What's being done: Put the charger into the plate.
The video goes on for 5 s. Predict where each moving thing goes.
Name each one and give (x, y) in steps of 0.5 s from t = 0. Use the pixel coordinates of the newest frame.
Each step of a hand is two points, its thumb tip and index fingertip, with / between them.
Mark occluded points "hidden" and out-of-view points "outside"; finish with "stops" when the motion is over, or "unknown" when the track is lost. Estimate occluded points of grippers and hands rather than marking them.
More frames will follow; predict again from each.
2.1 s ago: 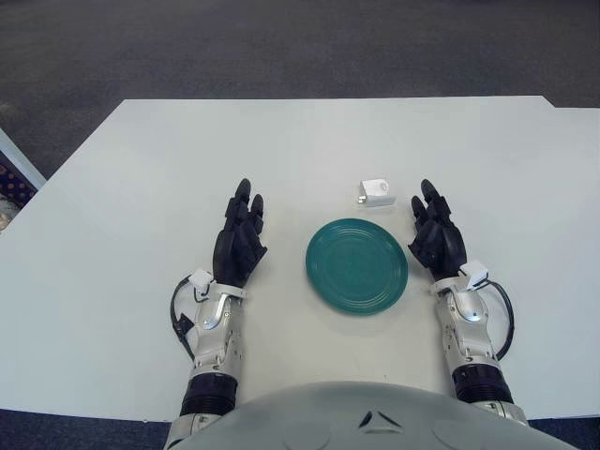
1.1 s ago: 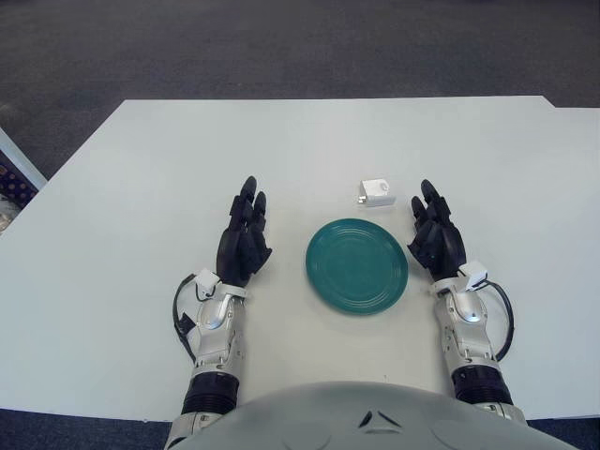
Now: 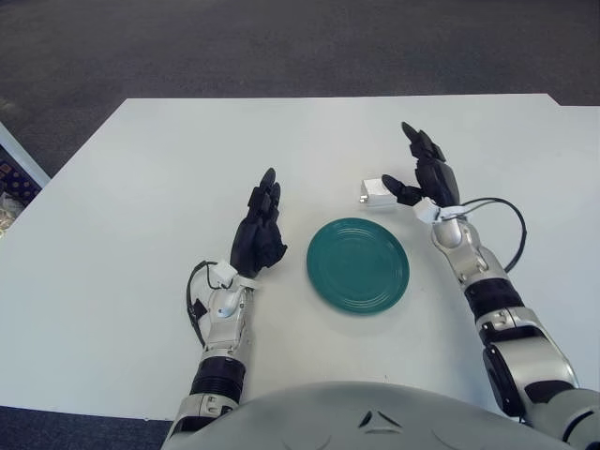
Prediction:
right robot hand: (383, 177)/(403, 123) (367, 178)/(381, 123) (366, 186)/(374, 132) (371, 193)/(375, 141) (381, 200)/(381, 150) (389, 206)/(386, 159) (391, 210)/(385, 166) (390, 211)/(382, 167) (390, 210)/(382, 166) (390, 205)/(381, 161) (387, 190)/(378, 148)

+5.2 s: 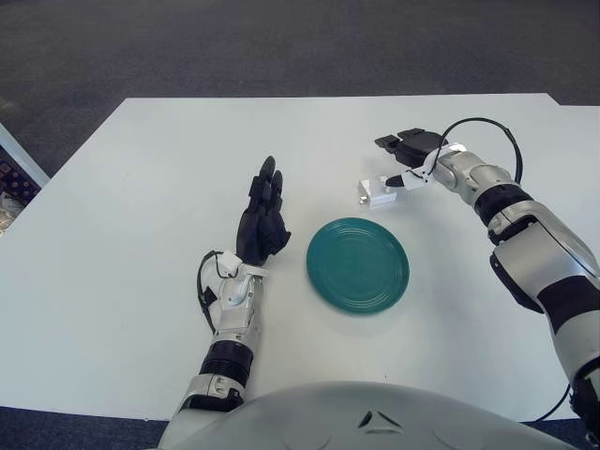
white charger: (377, 191) (377, 191) (377, 191) (377, 191) (377, 191) (377, 191) (377, 191) (379, 190) (379, 183) (378, 170) (369, 182)
left robot hand: (290, 233)/(272, 157) (288, 233)/(270, 157) (285, 232)/(265, 155) (283, 232)/(263, 153) (282, 232)/(263, 153) (281, 230)/(264, 154) (279, 230)/(264, 157) (276, 231)/(263, 161) (274, 232)/(260, 164) (272, 232)/(257, 166) (272, 234)/(257, 169)
right robot hand: (386, 183)/(376, 142) (386, 192)/(372, 153) (387, 199)/(371, 161) (387, 204)/(370, 166) (386, 207)/(369, 170) (384, 210)/(368, 173) (381, 209)/(370, 174) (381, 207)/(372, 173) (382, 201)/(371, 167) (382, 188)/(368, 154) (378, 200)/(356, 165)

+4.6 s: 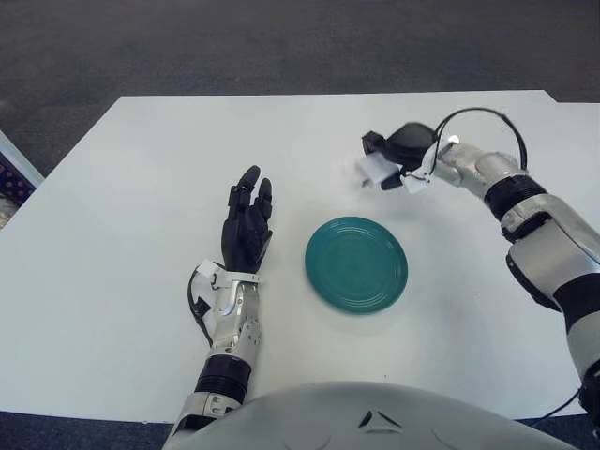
white charger: (378, 168) (368, 184) (358, 200) (359, 225) (361, 246) (359, 249) (359, 254) stops
left robot hand: (272, 233)/(257, 167) (272, 234)/(257, 169) (272, 236)/(257, 171) (272, 238)/(256, 173) (272, 240)/(256, 175) (272, 241)/(256, 175) (273, 242)/(257, 176) (274, 243)/(258, 178) (277, 244)/(258, 177) stops
right robot hand: (382, 187)/(367, 153) (377, 202)/(354, 167) (372, 217)/(340, 181) (376, 241)/(338, 206) (380, 262)/(338, 228) (378, 264)/(335, 231) (378, 267)/(336, 235) (378, 270)/(338, 239) (375, 270)/(327, 234) (372, 267)/(319, 225) (371, 220)/(326, 170)

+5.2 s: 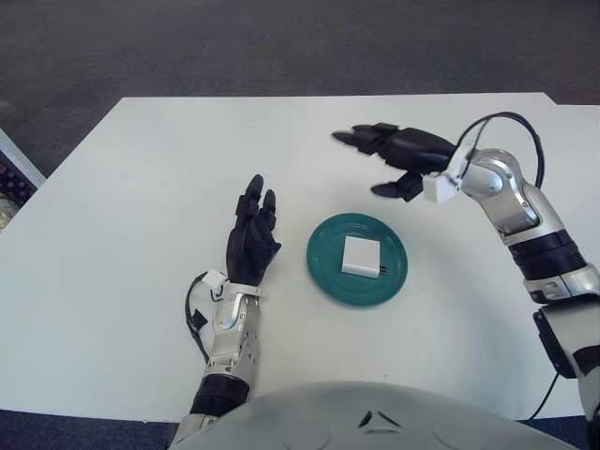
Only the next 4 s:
left robot hand: (279, 245)/(259, 175) (275, 238)/(256, 168) (278, 237)/(261, 166) (276, 247)/(258, 174) (271, 254)/(253, 187) (268, 257)/(249, 192) (271, 258)/(251, 193) stops
right robot hand: (372, 189)/(333, 135) (420, 195)/(413, 128) (395, 220)/(402, 163) (394, 222)/(402, 166) (394, 227)/(402, 170) (396, 228)/(406, 170) (401, 227)/(413, 169) (406, 227)/(420, 168) (410, 227)/(424, 168)

